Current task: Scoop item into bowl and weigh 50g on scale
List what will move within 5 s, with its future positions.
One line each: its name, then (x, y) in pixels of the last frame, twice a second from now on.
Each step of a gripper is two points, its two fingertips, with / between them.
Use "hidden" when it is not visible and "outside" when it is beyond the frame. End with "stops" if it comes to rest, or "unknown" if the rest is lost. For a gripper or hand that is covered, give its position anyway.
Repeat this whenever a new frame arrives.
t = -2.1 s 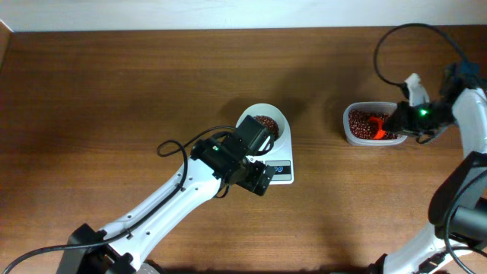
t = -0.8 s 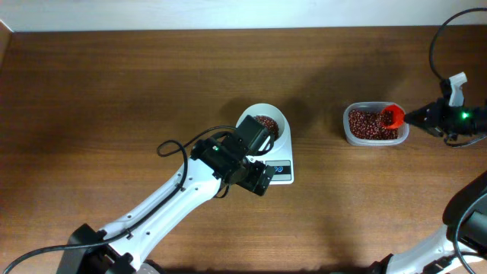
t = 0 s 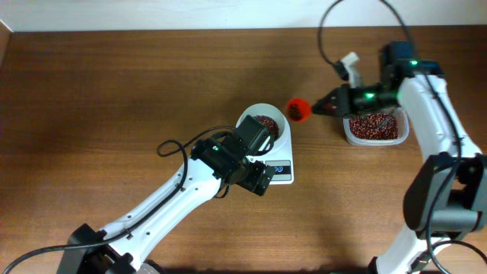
red measuring scoop: (299, 110) (275, 109) (268, 109) (268, 106) stops
robot's right gripper: (310, 109)/(311, 109) (281, 104)/(281, 104) (280, 110)/(280, 110) (279, 108)/(280, 108) (280, 108)/(280, 108) (280, 107)/(280, 107) (278, 106)/(278, 106) (278, 106)/(278, 106) (278, 109)/(278, 109) (276, 106)/(276, 106) (276, 106)/(276, 106)

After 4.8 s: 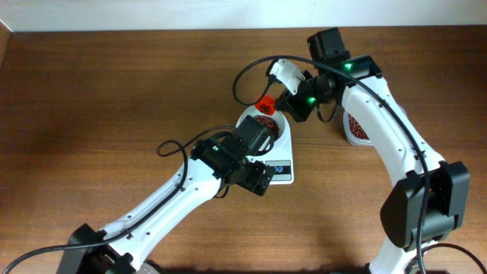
robot's right gripper: (276, 106)/(276, 106) (276, 106)/(276, 106) (278, 96)/(278, 96) (288, 95)/(288, 95) (281, 106)/(281, 106) (277, 109)/(277, 109) (274, 108)/(274, 108) stops

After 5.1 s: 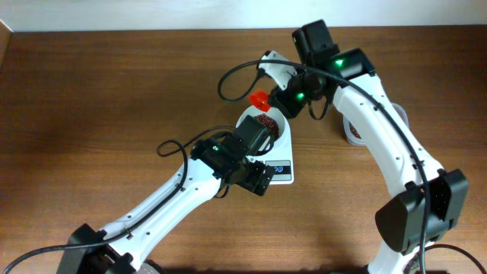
red measuring scoop: (260, 100) (268, 87) (267, 93) (266, 99) (267, 98) (265, 95) (296, 93) (373, 95) (385, 104) (381, 116) (380, 116)
robot's right gripper: (270, 102)/(270, 102) (280, 87)/(280, 87) (292, 87)/(292, 87) (274, 103)/(274, 103) (276, 99)/(276, 99) (274, 102)/(274, 101) (301, 85)/(301, 85) (388, 89)/(388, 89) (378, 120)/(378, 120) (385, 114)/(385, 114) (385, 114)/(385, 114)

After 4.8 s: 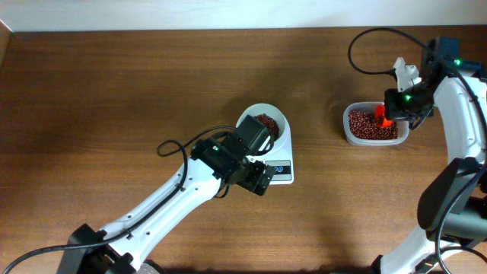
red measuring scoop: (383, 116) (376, 117) (352, 107) (286, 106) (267, 105) (264, 104) (264, 103) (271, 100) (304, 94) (334, 110) (363, 126)
robot's right gripper: (387, 115)/(387, 115) (384, 116)/(384, 116) (361, 106)/(361, 106) (289, 100)/(289, 100) (274, 107)/(274, 107) (272, 105)/(272, 105) (271, 106)/(271, 106) (277, 101)/(277, 101) (328, 88)/(328, 88) (390, 102)/(390, 102) (368, 124)/(368, 124)

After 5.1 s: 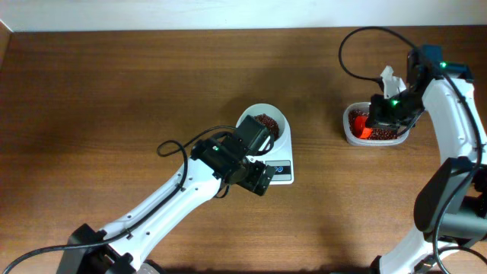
red measuring scoop: (363, 127) (371, 127) stops
robot's right gripper: (367, 125)/(367, 125) (378, 125)/(378, 125) (378, 123)/(378, 123) (377, 123)/(378, 123) (372, 123)/(382, 124) (370, 112)/(389, 115) (370, 93)/(405, 98) (374, 95)/(409, 100) stops

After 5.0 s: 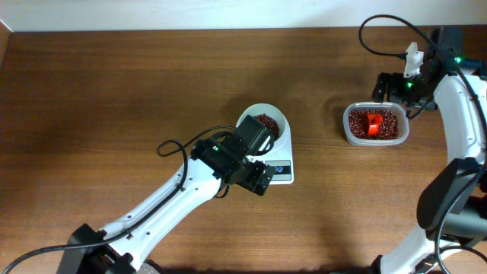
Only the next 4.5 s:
robot's right gripper: (374, 95)/(409, 100) (374, 95)/(409, 100) (374, 95)/(409, 100) (374, 95)/(409, 100) (374, 95)/(409, 100) (374, 95)/(409, 100) (374, 95)/(409, 100) (374, 94)/(409, 100) (402, 69)/(447, 74) (406, 103)/(456, 108)

